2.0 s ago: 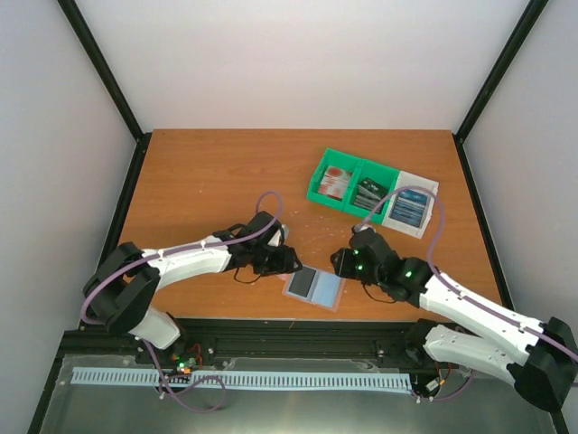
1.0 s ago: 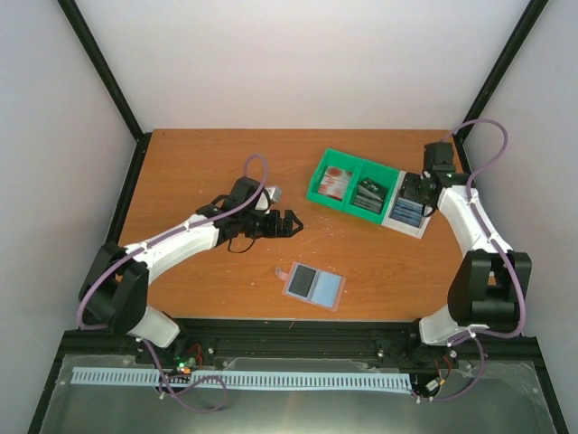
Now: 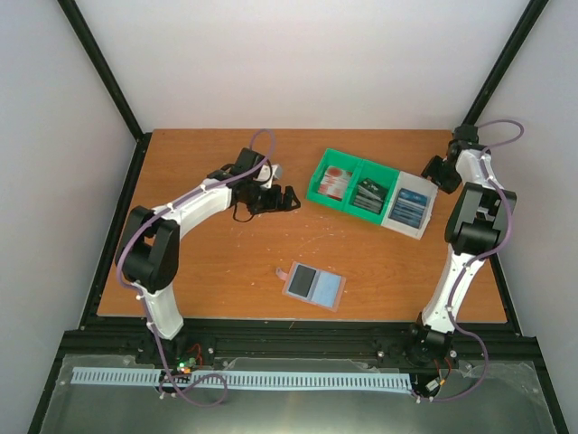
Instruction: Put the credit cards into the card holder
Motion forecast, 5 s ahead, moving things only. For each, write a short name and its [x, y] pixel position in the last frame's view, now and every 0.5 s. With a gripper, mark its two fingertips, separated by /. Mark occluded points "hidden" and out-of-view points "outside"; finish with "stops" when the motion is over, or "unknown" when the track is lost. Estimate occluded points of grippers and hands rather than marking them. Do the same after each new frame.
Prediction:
green and white card bins: [372, 193] [364, 208] [363, 209] [362, 209] stops
blue credit card: [413, 198] [402, 224] [401, 226] [400, 227] hidden hidden [392, 237] hidden hidden hidden hidden
robot's left gripper: [274, 208]/[299, 205] [274, 205]/[300, 203] [288, 204]/[311, 199] [312, 214]/[332, 211] [323, 223]/[346, 214] [324, 218]/[339, 212] [320, 212]/[333, 208] stops
robot's right gripper: [422, 178]/[437, 188] [413, 205]/[427, 215] [409, 192]/[427, 199] [390, 224]/[405, 228] [388, 230]/[404, 234] [387, 226]/[402, 230] [374, 231]/[390, 230] [380, 237]/[396, 236] stops

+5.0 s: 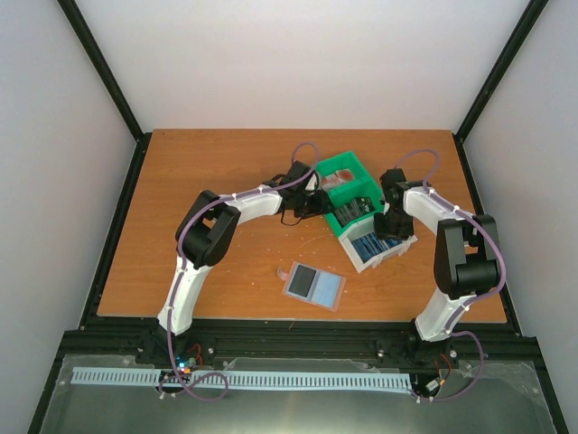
blue credit card: hidden [389, 238] [389, 238] [389, 238] [389, 238] [389, 237] [388, 236] [379, 224] [340, 228] [328, 243] [324, 252]
robot's left gripper: [320, 213]/[333, 210] [320, 213]/[333, 210] [320, 213]/[333, 210] [320, 213]/[333, 210] [320, 213]/[333, 210] [320, 213]/[333, 210] [317, 216]/[336, 213] [306, 211]/[331, 209] [297, 227]/[310, 228] [312, 244]/[315, 244] [315, 252]/[315, 252]
robot's right gripper: [381, 239]/[393, 239] [382, 238]/[393, 239] [387, 234]/[396, 235] [394, 233]/[399, 233] [395, 235]/[399, 234] [393, 236]/[394, 236] [395, 220]/[395, 220] [380, 223]/[380, 223] [341, 230]/[342, 230] [333, 245]/[333, 245] [329, 255]/[329, 255]

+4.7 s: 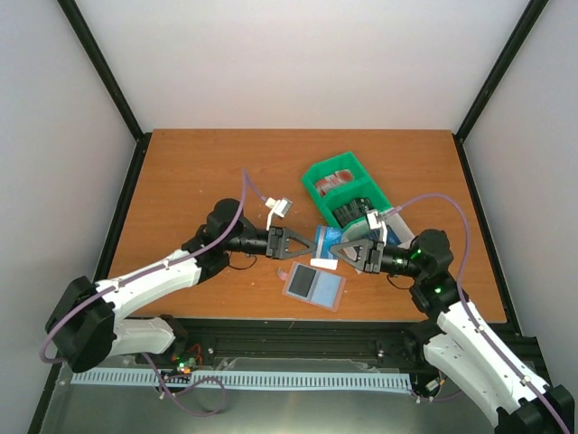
blue credit card: [326, 248] [322, 254] [318, 259] [314, 266] [309, 275] [307, 280] [306, 280] [303, 281] [306, 279] [308, 284] [312, 286]
robot's left gripper: [314, 249]/[316, 248] [315, 254]/[316, 254] [316, 258]/[316, 258] [301, 271]/[301, 271] [300, 283]/[301, 283] [303, 279]/[303, 279] [305, 277]/[305, 277] [298, 282]/[298, 282] [302, 277]/[302, 277] [304, 287]/[304, 287] [305, 287]/[305, 287]
robot's right gripper: [331, 248]/[331, 248] [329, 256]/[329, 256] [328, 258]/[328, 258] [333, 269]/[341, 272] [330, 295]/[340, 295] [332, 296]/[343, 295] stops

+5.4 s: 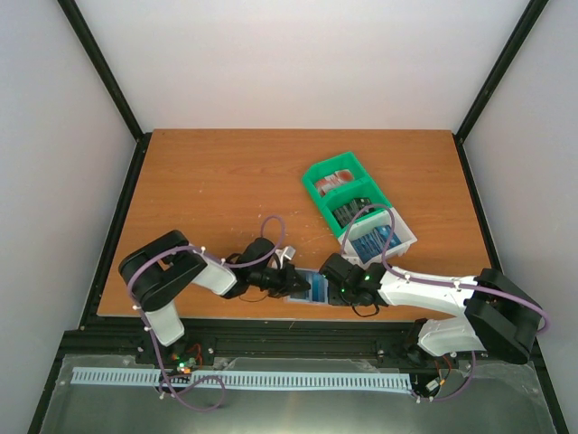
robot's left gripper: [310, 288]/[310, 288] [310, 288]/[319, 285] [304, 287]/[314, 285] [312, 289]/[317, 288] [312, 290]/[322, 289] [299, 278]/[315, 278] [283, 290]/[294, 288] [286, 287]/[294, 286] [289, 287]/[297, 285] stops
robot's right gripper: [335, 294]/[340, 294] [335, 294]/[341, 295] [335, 294]/[340, 295] [335, 294]/[340, 295] [337, 296]/[344, 296] [331, 282]/[347, 282] [309, 289]/[325, 287] [309, 291]/[310, 291] stops

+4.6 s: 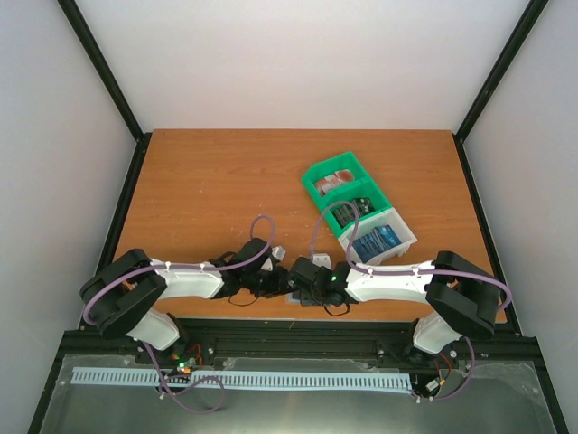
robot's left gripper: [291, 289]/[299, 286] [293, 290]/[300, 288] [301, 288]/[307, 286] [316, 283]/[325, 281] [328, 282]/[340, 281] [318, 253]/[338, 253] [323, 243]/[345, 241] [329, 251]/[350, 250] stops
robot's right gripper: [311, 293]/[312, 293] [311, 293]/[312, 293] [315, 292]/[319, 291] [345, 277]/[351, 278] [361, 277]/[369, 279] [364, 237]/[383, 237] [378, 228]/[397, 228] [376, 236]/[392, 238] [378, 236]/[390, 237] [383, 234]/[393, 236] [386, 230]/[394, 232]

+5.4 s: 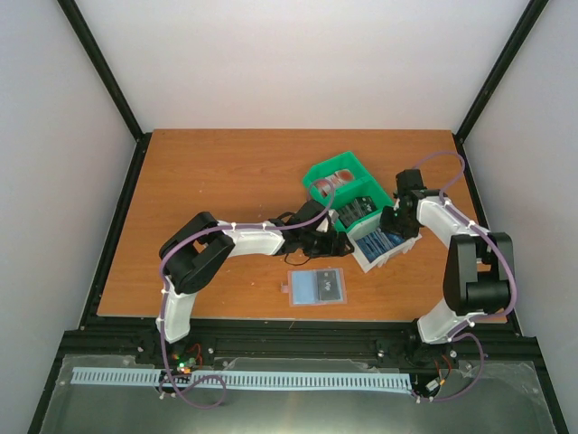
robot's left gripper: [332, 251]/[353, 249] [337, 249]/[358, 247] [342, 245]/[364, 241] [341, 245]/[360, 242] stops
robot's right gripper: [383, 229]/[394, 232] [382, 233]/[392, 235] [383, 233]/[392, 235] [384, 232]/[393, 234] [381, 232]/[390, 233] [384, 232]/[393, 234] [380, 232]/[391, 233] [381, 233]/[390, 234] [384, 232]/[393, 234] [390, 229]/[396, 229] [395, 228]/[399, 227]

